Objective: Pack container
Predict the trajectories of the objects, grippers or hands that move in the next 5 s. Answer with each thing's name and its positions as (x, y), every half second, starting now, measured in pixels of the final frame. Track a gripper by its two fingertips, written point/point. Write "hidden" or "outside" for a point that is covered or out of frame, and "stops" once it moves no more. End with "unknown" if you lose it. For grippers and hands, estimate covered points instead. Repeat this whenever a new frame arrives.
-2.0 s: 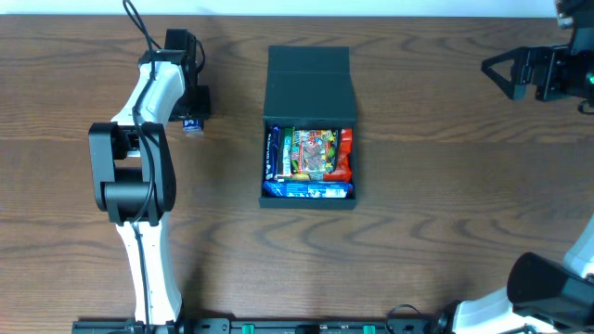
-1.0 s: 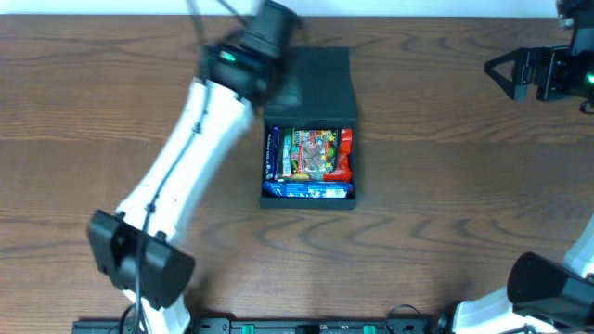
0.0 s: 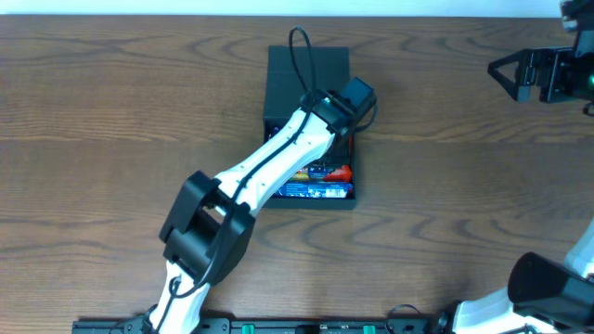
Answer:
blue Eclipse gum pack: (317, 154) (305, 151) stops
dark green box with hinged lid: (308, 127) (308, 127) (308, 127) (308, 127) (308, 127) (308, 127) (308, 127) (308, 126) (308, 124) (308, 115) (309, 104)
robot's left gripper: (312, 157)/(328, 158) (300, 152)/(315, 152) (294, 155)/(324, 159) (285, 97)/(316, 99) (229, 81)/(229, 80) (254, 91)/(255, 91) (259, 89)/(260, 88) (262, 92)/(263, 92) (264, 88)/(264, 88) (269, 67)/(269, 67) (273, 54)/(273, 54)
robot's right gripper: (489, 68)/(534, 63) (489, 68)/(534, 63) (490, 68)/(534, 63) (488, 64)/(521, 61) (428, 82)/(428, 82) (391, 89)/(391, 89) (364, 88)/(364, 88) (357, 101)/(357, 101) (342, 92)/(342, 92) (341, 80)/(341, 80) (351, 59)/(351, 59)

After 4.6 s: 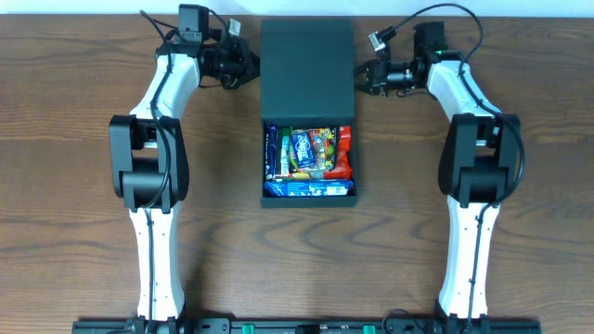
dark green box with hinged lid: (308, 113) (309, 102) (311, 118) (310, 136) (309, 155) (309, 162) stops
robot's left gripper: (270, 66)/(271, 66) (272, 49)/(272, 49) (270, 71)/(270, 71) (265, 88)/(266, 88) (249, 83)/(249, 84) (213, 62)/(214, 62) (199, 31)/(200, 32) (156, 147)/(157, 148) (142, 205)/(181, 217) (135, 227)/(191, 245) (110, 233)/(172, 244)
robot's right gripper: (342, 78)/(342, 78) (354, 59)/(354, 59) (364, 85)/(364, 85) (374, 89)/(374, 89) (392, 71)/(392, 71) (435, 58)/(435, 58) (460, 11)/(460, 11) (495, 109)/(495, 109) (448, 199)/(485, 184) (430, 228)/(489, 204) (430, 232)/(487, 209)

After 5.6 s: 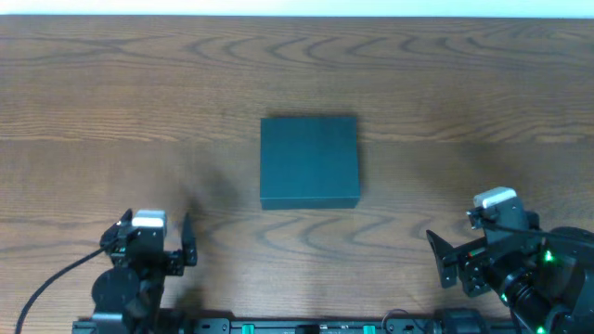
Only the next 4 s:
robot's left gripper: (133, 208)/(187, 212) (153, 205)/(202, 211) (164, 205)/(211, 214) stops
robot's right gripper: (429, 233)/(487, 209) (429, 233)/(487, 209) (429, 233)/(487, 209) (429, 233)/(487, 209) (420, 224)/(477, 201) (396, 235)/(442, 220) (392, 239)/(436, 225) stops

